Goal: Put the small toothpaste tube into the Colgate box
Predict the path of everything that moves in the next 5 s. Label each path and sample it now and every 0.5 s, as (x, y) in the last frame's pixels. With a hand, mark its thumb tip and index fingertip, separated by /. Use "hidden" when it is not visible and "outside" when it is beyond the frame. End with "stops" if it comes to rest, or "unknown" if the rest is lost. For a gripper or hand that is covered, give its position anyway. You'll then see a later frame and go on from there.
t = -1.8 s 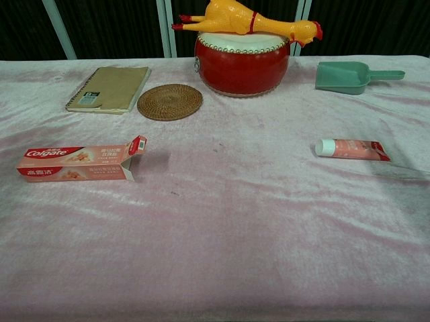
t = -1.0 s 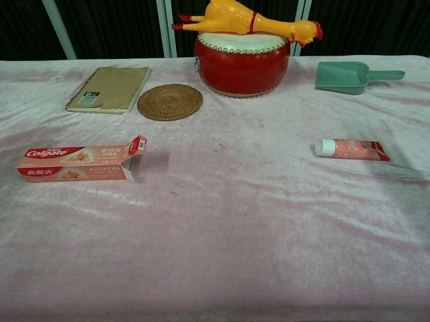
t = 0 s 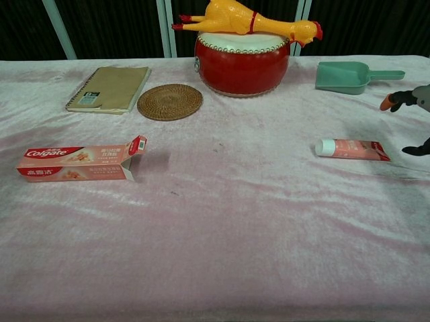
small pink toothpaste tube: (352, 149) (352, 149) (352, 149) (352, 149) (353, 146) (363, 132) (364, 128) (366, 123) (368, 124) (367, 103) (346, 32)
pink Colgate box: (79, 163) (79, 163) (79, 163) (79, 163) (79, 163) (79, 163) (79, 163) (79, 163) (81, 162) (93, 144) (159, 106)
left robot hand: outside outside outside outside outside outside outside (66, 182)/(82, 147) (87, 173)/(98, 147) (100, 154)/(109, 129) (163, 119)/(165, 90)
right robot hand: (403, 150)/(382, 109) (382, 158)/(366, 129) (376, 162)/(362, 134) (373, 160)/(365, 138) (372, 155)/(369, 139) (382, 138)/(379, 123) (384, 134)/(380, 118) (386, 129)/(382, 113) (388, 130)/(384, 114) (388, 107)/(384, 91) (380, 31)/(374, 26)

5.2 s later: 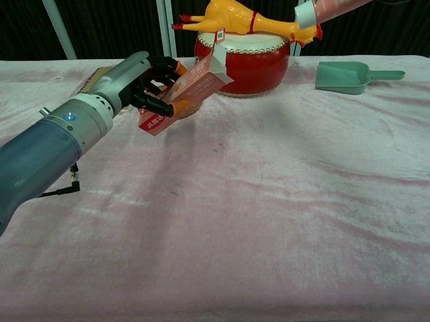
small pink toothpaste tube: (338, 3) (311, 3) (301, 8) (290, 15) (286, 20) (290, 21) (297, 19) (298, 20) (290, 15) (280, 4) hidden
pink Colgate box: (185, 91) (192, 82) (200, 83) (216, 84) (224, 85) (230, 86) (231, 82) (233, 81) (237, 78) (240, 64) (219, 35)
left robot hand: (188, 105)/(187, 74) (198, 93)/(194, 63) (204, 95)/(200, 64) (221, 95)/(216, 64) (228, 95)/(223, 63) (234, 96)/(229, 64) (233, 92)/(229, 60) (235, 90)/(230, 59) (239, 88)/(234, 57) (242, 75)/(235, 43) (227, 42)/(215, 8)
right robot hand: (376, 0)/(370, 0) outside (345, 0)/(333, 0) (326, 4)/(318, 0) (321, 9)/(313, 0) (323, 10)/(315, 0) (322, 15)/(312, 0) (319, 18)/(305, 0) (315, 8)/(300, 0) outside outside

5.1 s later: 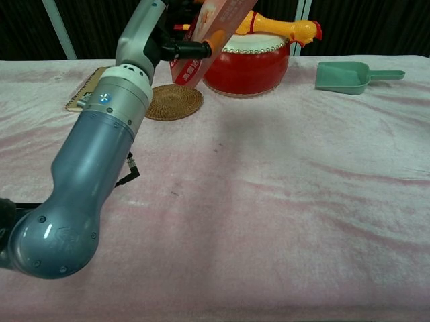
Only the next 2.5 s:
pink Colgate box: (214, 29) (177, 18) (164, 14) (150, 55) (104, 115) (103, 148)
left robot hand: (223, 34)/(210, 1) (187, 20)/(174, 0) (173, 15)/(160, 3) (155, 64)/(149, 28) (110, 125)/(114, 90) (93, 152)/(103, 95)

